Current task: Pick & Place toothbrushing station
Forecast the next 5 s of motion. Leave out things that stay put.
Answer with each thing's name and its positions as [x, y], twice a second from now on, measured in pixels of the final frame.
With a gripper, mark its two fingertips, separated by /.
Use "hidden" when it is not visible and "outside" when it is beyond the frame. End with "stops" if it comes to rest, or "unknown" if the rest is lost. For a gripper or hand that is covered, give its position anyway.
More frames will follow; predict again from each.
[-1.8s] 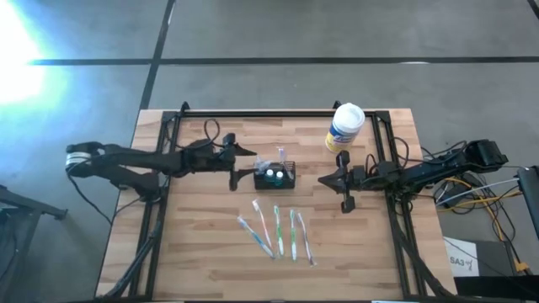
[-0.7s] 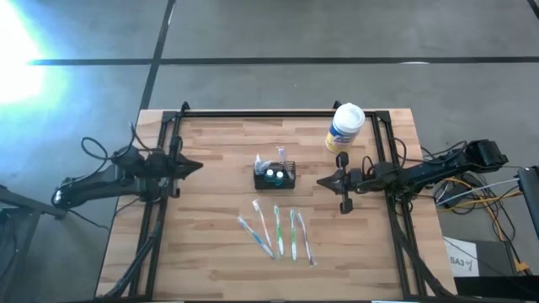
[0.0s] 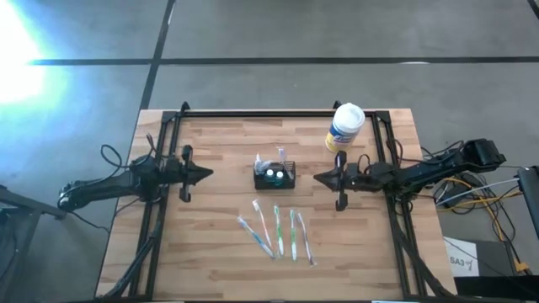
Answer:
robot's right gripper: [314, 177]/[314, 177] [304, 190]/[304, 190] [302, 189]/[302, 189] [295, 190]/[295, 190] [297, 197]/[297, 197] [305, 202]/[306, 200] [305, 221]/[311, 214] [297, 232]/[303, 224] [302, 230]/[307, 223] [305, 230]/[312, 224] [307, 237]/[312, 230]

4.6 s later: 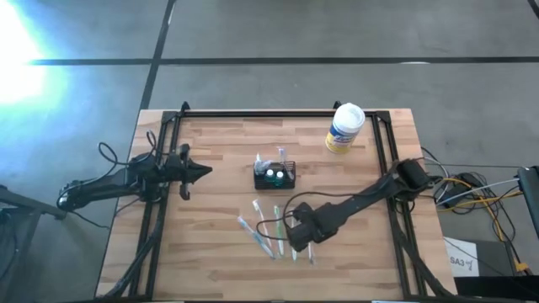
purple and white toothbrush: [305, 238] hidden hidden hidden hidden [336, 182] [323, 176] [306, 169] [290, 162] stops
robot's right gripper: [305, 231]/[312, 225] [307, 238]/[312, 231] [308, 233]/[308, 232] [298, 229]/[298, 228] [303, 205]/[303, 204] [329, 183]/[329, 183] [338, 171]/[338, 171] [312, 157]/[312, 156] [288, 155]/[288, 154] [285, 155]/[285, 154] [285, 158]/[285, 157]

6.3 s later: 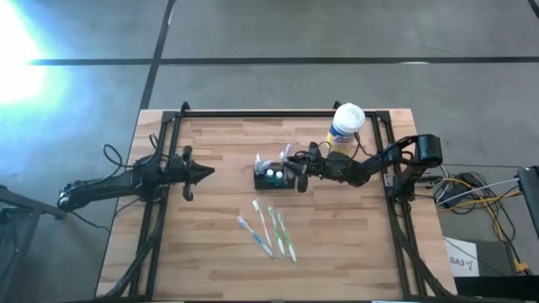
robot's right gripper: [283, 163]/[284, 159] [285, 160]/[288, 153] [304, 179]/[304, 171] [322, 190]/[322, 189] [339, 186]/[339, 186] [346, 176]/[346, 176] [342, 180]/[342, 180] [321, 192]/[321, 192] [298, 215]/[299, 214] [278, 230]/[285, 223] [279, 229]/[286, 223]

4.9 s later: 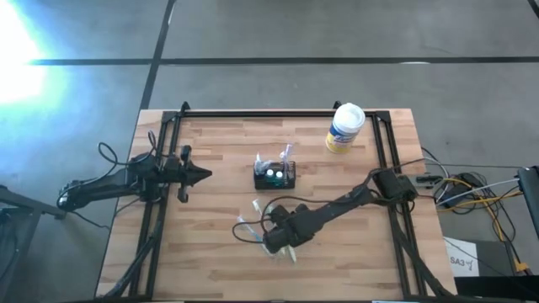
green and white toothbrush: [287, 237] [287, 237] [291, 232] [280, 230] [286, 226] [316, 205] [335, 201] [349, 191] [351, 184] [345, 172] [322, 163]
robot's right gripper: [278, 230]/[285, 223] [283, 229]/[290, 223] [286, 224]/[286, 223] [280, 221]/[280, 221] [288, 225]/[288, 225] [315, 207]/[315, 207] [335, 201]/[335, 201] [353, 189]/[353, 189] [354, 184]/[354, 184] [349, 173]/[349, 173] [323, 164]/[323, 164]

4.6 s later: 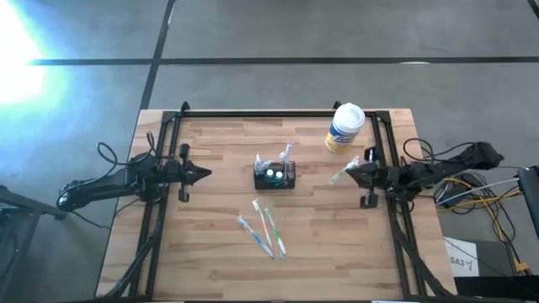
green and white toothbrush: [344, 170] [318, 162] [295, 162] [291, 164] [288, 166] stops
robot's right gripper: [347, 171]/[347, 171] [319, 163]/[319, 163] [296, 161]/[296, 161] [291, 164]/[291, 164] [288, 166]/[288, 166] [289, 169]/[289, 169] [288, 170]/[288, 170] [287, 168]/[287, 168] [286, 170]/[287, 169] [287, 170]/[288, 163] [299, 178]/[299, 172]

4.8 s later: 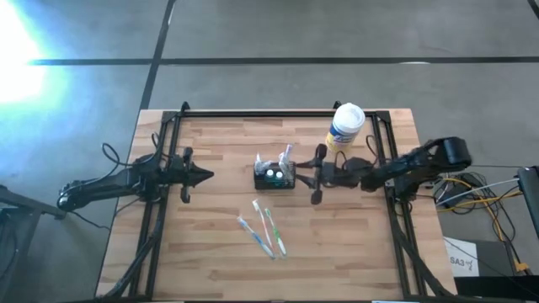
robot's left gripper: [213, 174]/[213, 175] [213, 174]/[213, 175] [212, 173]/[212, 174] [212, 173]/[212, 174] [213, 173]/[213, 174] [213, 173]/[213, 174] [212, 176]/[212, 177] [212, 179]/[212, 180] [211, 185]/[211, 186] stops
robot's right gripper: [291, 173]/[292, 165] [320, 172]/[320, 170] [342, 167]/[342, 167] [345, 167]/[345, 167] [342, 168]/[342, 168] [340, 167]/[340, 166] [301, 187]/[301, 186] [277, 215]/[278, 214] [270, 226]/[277, 218] [268, 225]/[276, 217] [273, 223]/[278, 219]

